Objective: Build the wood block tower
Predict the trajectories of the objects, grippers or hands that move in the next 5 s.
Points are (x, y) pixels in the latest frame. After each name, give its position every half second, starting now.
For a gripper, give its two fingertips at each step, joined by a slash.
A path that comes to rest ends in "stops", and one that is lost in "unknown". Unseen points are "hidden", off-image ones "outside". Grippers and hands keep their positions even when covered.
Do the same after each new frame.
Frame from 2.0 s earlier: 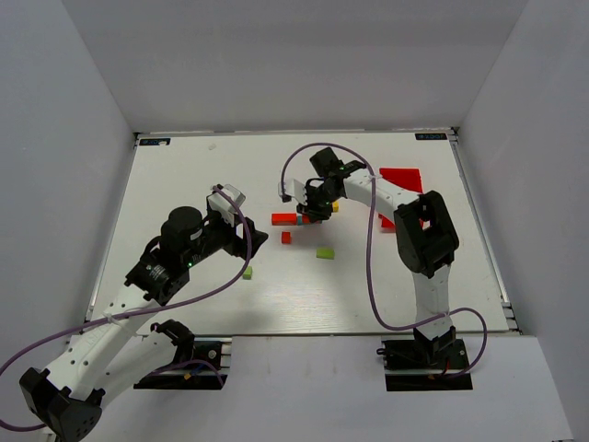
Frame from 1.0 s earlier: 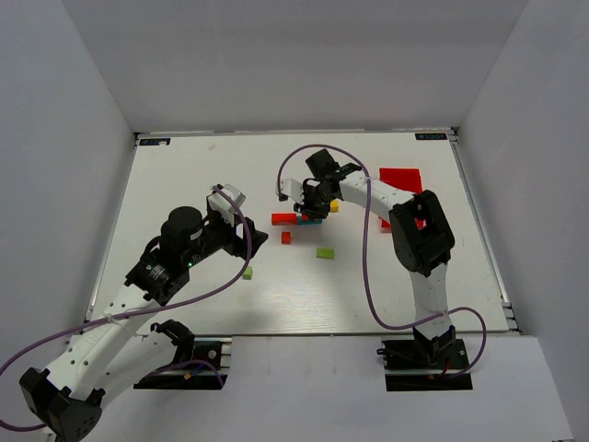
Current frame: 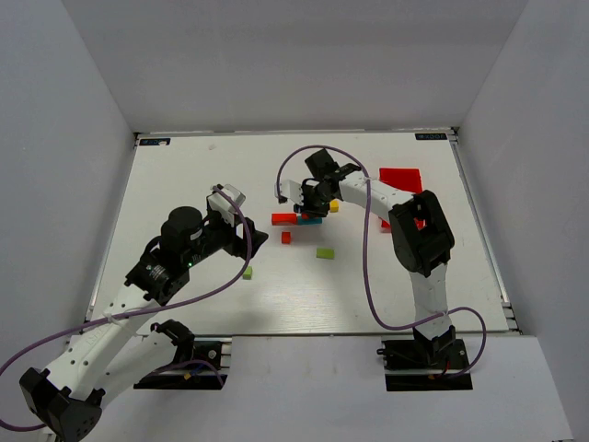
green rectangular block: (325, 252) (325, 252) (325, 252) (325, 252) (325, 252) (325, 252) (325, 252) (325, 252) (325, 252) (325, 252) (323, 238)
robot's left gripper: (245, 218)/(267, 234) (245, 218)/(267, 234) (245, 218)/(267, 234) (245, 218)/(267, 234) (245, 218)/(267, 234) (245, 218)/(267, 234) (255, 227)/(255, 227) (236, 219)/(263, 232) stops
robot's right gripper: (309, 216)/(309, 209) (309, 220)/(308, 212) (309, 220)/(308, 212) (309, 221)/(308, 211) (309, 224)/(308, 209) (314, 221)/(313, 194) (317, 206)/(317, 206) (327, 253)/(326, 236) (324, 255)/(323, 237) (325, 260)/(324, 246) (324, 249)/(324, 241)

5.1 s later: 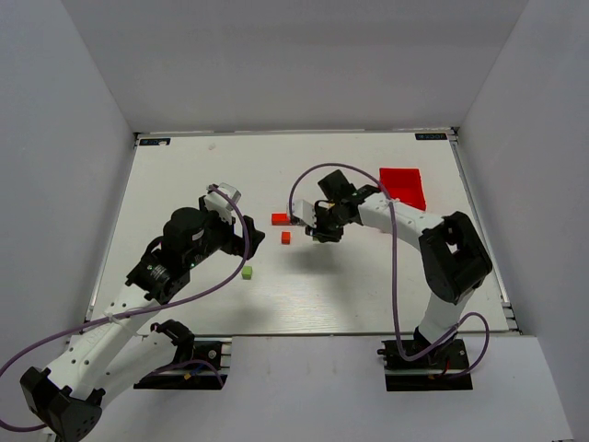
green rectangular block: (322, 236) (305, 204) (295, 203) (290, 207) (287, 212) stops
robot's right gripper: (321, 240)/(321, 232) (304, 207)/(304, 199) (294, 207)/(294, 199) (287, 213)/(287, 206) (287, 217)/(286, 209) stops

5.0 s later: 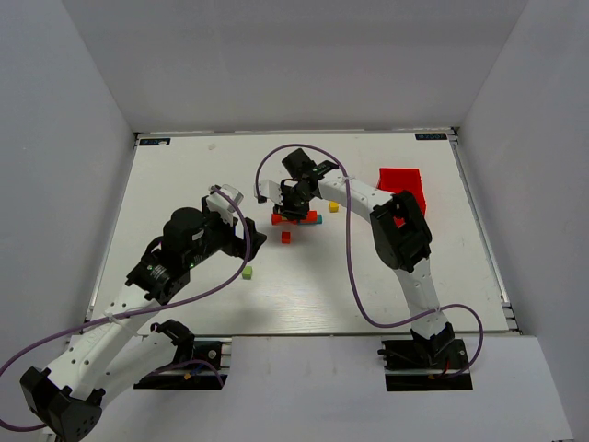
small red cube: (286, 238) (286, 238) (286, 238) (286, 238) (285, 238) (284, 238) (283, 238) (283, 241) (283, 233) (287, 213) (291, 206)
robot's left gripper: (239, 220)/(265, 235) (239, 219)/(265, 235) (249, 225)/(249, 225) (235, 219)/(258, 230) stops
robot's right gripper: (290, 220)/(289, 210) (288, 221)/(288, 207) (294, 214)/(294, 212) (297, 252)/(292, 233) (291, 251)/(288, 232) (289, 248)/(286, 229) (286, 247)/(284, 229) (285, 242)/(284, 235) (286, 233)/(286, 225) (291, 214)/(291, 207) (293, 208)/(293, 200)

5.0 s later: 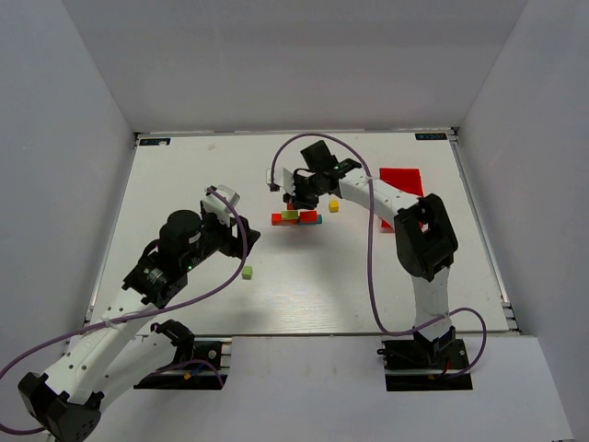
robot's left gripper: (238, 220)/(259, 232) (238, 220)/(259, 232) (238, 220)/(259, 232) (238, 220)/(259, 232) (238, 220)/(259, 232) (238, 220)/(259, 232) (254, 232)/(254, 232) (241, 241)/(267, 253) stops
robot's right gripper: (294, 207)/(294, 200) (292, 214)/(292, 207) (292, 215)/(292, 208) (293, 215)/(292, 208) (293, 218)/(292, 206) (293, 220)/(293, 202) (329, 189)/(329, 187) (337, 203)/(337, 187) (336, 207)/(335, 188) (336, 212)/(334, 192) (335, 210)/(333, 196)

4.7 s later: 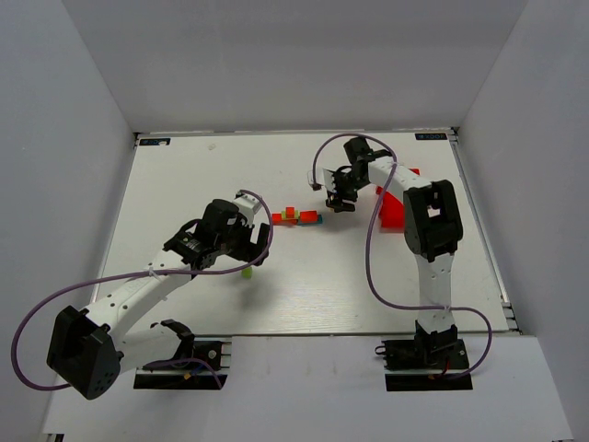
small yellow cube: (332, 206) (331, 206) (326, 207) (314, 204) (305, 212) stops
robot's left gripper: (241, 241)/(267, 252) (241, 241)/(267, 252) (241, 241)/(267, 252) (241, 241)/(267, 252) (241, 241)/(267, 252) (241, 241)/(267, 252) (241, 241)/(267, 252) (241, 241)/(267, 252) (241, 241)/(267, 252) (241, 241)/(267, 252) (254, 246)/(254, 246)
robot's right gripper: (336, 211)/(333, 192) (334, 209)/(333, 201) (332, 206)/(331, 198) (315, 209)/(315, 201) (307, 215)/(307, 207) (307, 218)/(307, 210) (307, 216)/(307, 209) (306, 215)/(307, 207) (305, 215)/(307, 204) (307, 223)/(309, 198) (313, 199)/(313, 198)

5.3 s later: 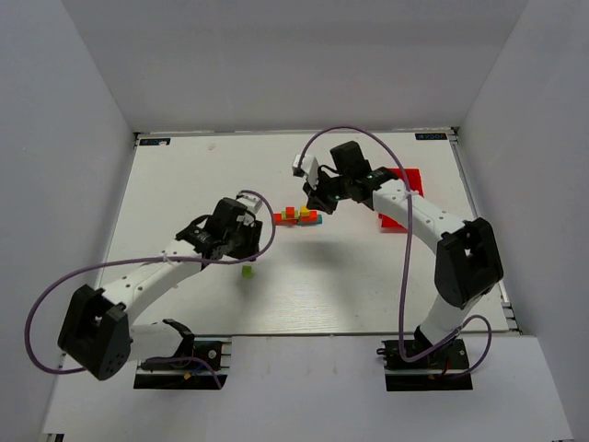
robot's left gripper: (243, 248)/(259, 252) (237, 261)/(264, 265) (240, 270)/(257, 271) (246, 270)/(253, 271) (294, 196)/(299, 201) (293, 196)/(296, 203) (293, 196)/(294, 203) (290, 201)/(291, 208) (282, 193)/(283, 201) (269, 182)/(272, 190) (270, 198)/(271, 206)
robot's right gripper: (308, 206)/(308, 206) (319, 206)/(319, 206) (322, 205)/(322, 205) (323, 206)/(323, 206) (328, 218)/(328, 218) (336, 225)/(336, 225) (338, 225)/(338, 225) (343, 228)/(343, 228) (343, 237)/(343, 232) (344, 244)/(344, 229) (346, 247)/(346, 233)

